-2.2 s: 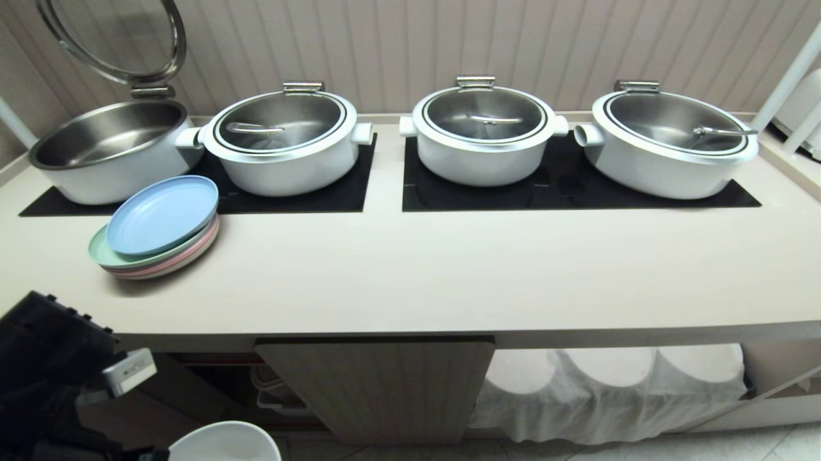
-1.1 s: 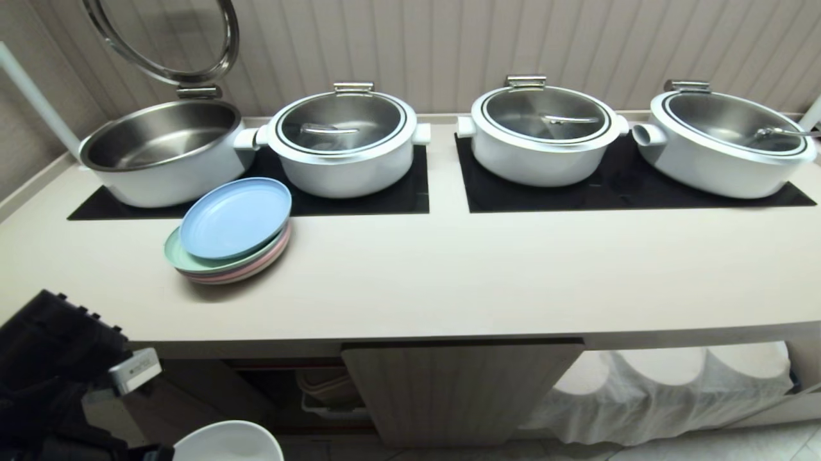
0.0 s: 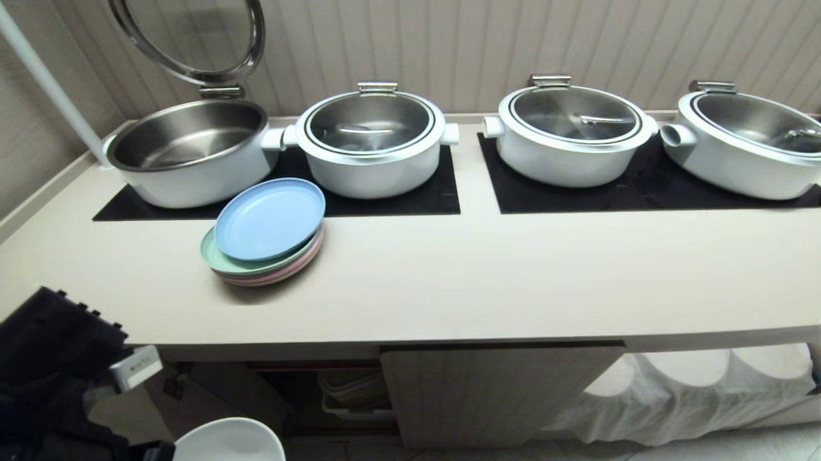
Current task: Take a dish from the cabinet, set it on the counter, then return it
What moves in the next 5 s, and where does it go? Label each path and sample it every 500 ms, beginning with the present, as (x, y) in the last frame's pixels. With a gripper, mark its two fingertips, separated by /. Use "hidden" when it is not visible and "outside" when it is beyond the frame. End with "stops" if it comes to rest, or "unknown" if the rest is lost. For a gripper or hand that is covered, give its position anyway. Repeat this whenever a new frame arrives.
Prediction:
white bowl: (228, 452) (227, 452) (228, 452) (228, 452) (229, 452) (230, 452) (230, 452) (232, 451) (238, 446) (246, 443) (249, 441)
robot's left gripper: outside outside outside outside outside outside outside outside outside outside (198, 459)/(209, 457)

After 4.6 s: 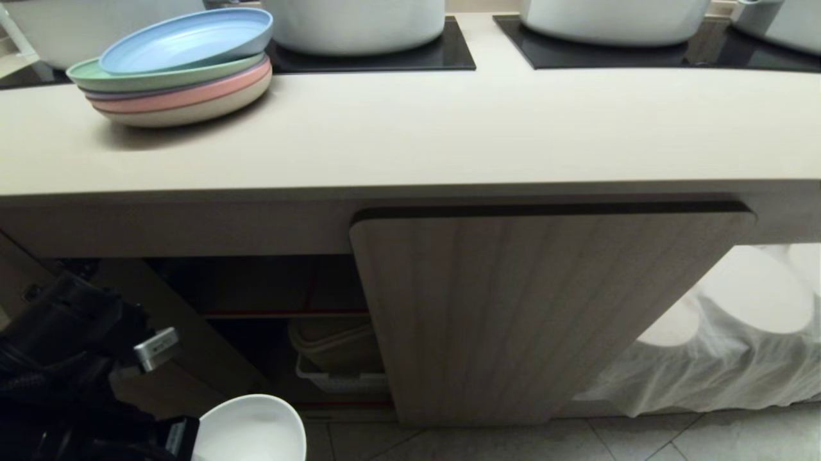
white bowl: (248, 442) (250, 441) (252, 440) (254, 439) (260, 436) (268, 425) (264, 395) (266, 362) (274, 337) (290, 321) (292, 307)
robot's left gripper: outside (199, 459)/(209, 457) outside (206, 460)/(216, 459) (209, 459)/(219, 456) (230, 443)/(239, 439) (230, 412)/(238, 406) (235, 384)/(242, 378) (246, 357)/(252, 351) (261, 347)/(267, 341) (263, 332)/(268, 326)

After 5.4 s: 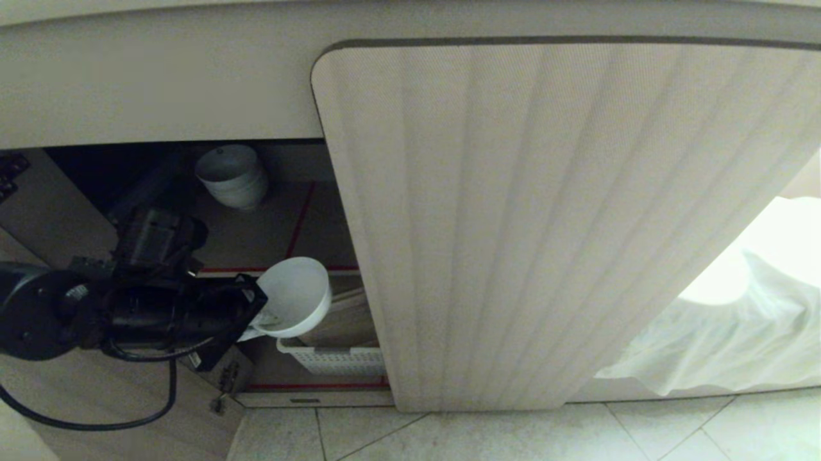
white bowl: (291, 297) (287, 289) (284, 279) (285, 261) (284, 260) (286, 261) (290, 260) (294, 257) (293, 251) (293, 245) (293, 240)
robot's left gripper: (266, 323)/(271, 317) (266, 316)/(271, 310) (260, 306)/(265, 301) (262, 286)/(267, 280) (260, 286)/(264, 281) (261, 285)/(265, 280) (265, 284)/(269, 279) (268, 282)/(272, 277) (267, 274)/(271, 270) (267, 268)/(271, 263) (268, 266)/(272, 261)

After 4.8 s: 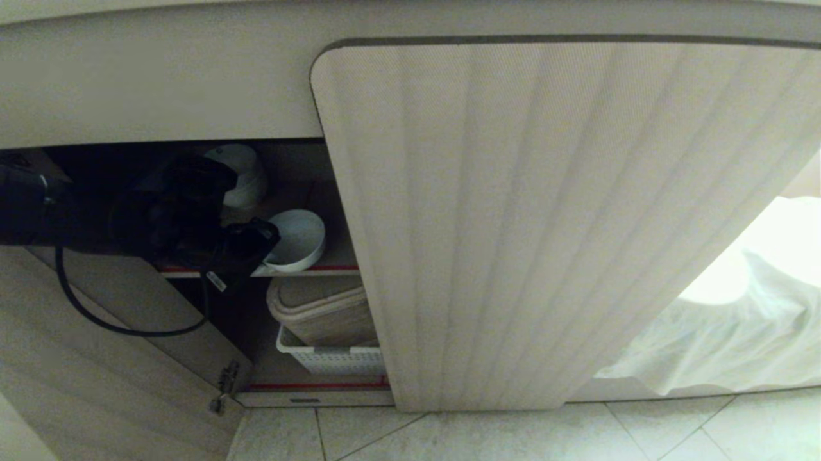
white bowl: (293, 241) (294, 239) (296, 235) (300, 230) (299, 227) (302, 226) stops
robot's left gripper: (268, 265)/(272, 260) (267, 263)/(271, 259) (273, 256)/(277, 251) (276, 258)/(280, 253) (277, 254)/(280, 249) (277, 253)/(280, 248) (268, 260)/(287, 234) (264, 265)/(290, 229) (262, 266)/(289, 226) (259, 265)/(287, 222) (256, 257)/(285, 212)

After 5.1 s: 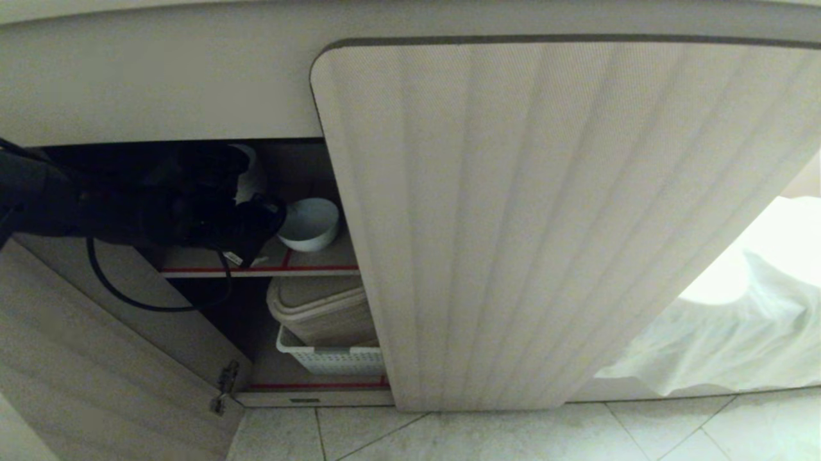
robot's left gripper: (256, 256)/(285, 211) (252, 259)/(285, 216) (247, 258)/(283, 217) (241, 247)/(281, 209) (235, 245)/(278, 211) (223, 243)/(272, 214) (212, 251)/(265, 223) (201, 257)/(257, 230) (199, 257)/(249, 234) (207, 253)/(209, 252) (186, 258)/(188, 257)

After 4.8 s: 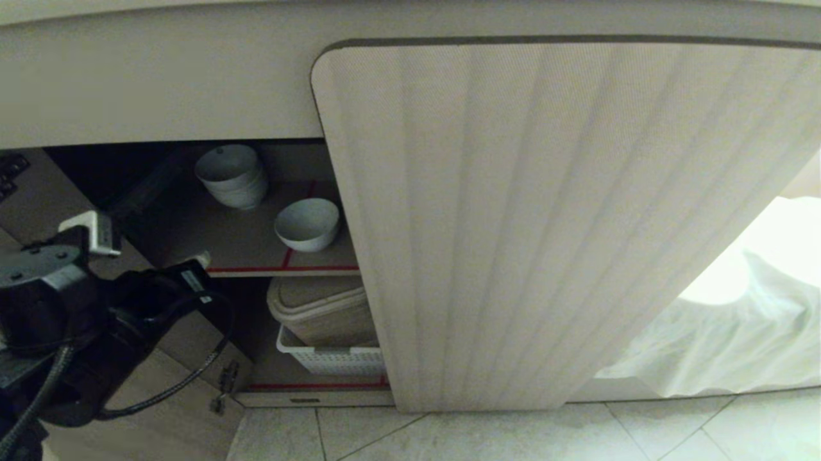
white bowl: (308, 224) (308, 224) (308, 224) (308, 224) (308, 224) (308, 224) (308, 224) (308, 224) (308, 224) (313, 213) (323, 186)
robot's left gripper: (195, 258)/(197, 257) (170, 258)/(172, 258) (120, 284)/(123, 284) (62, 325)/(65, 325) (25, 402)/(29, 402) outside outside stops

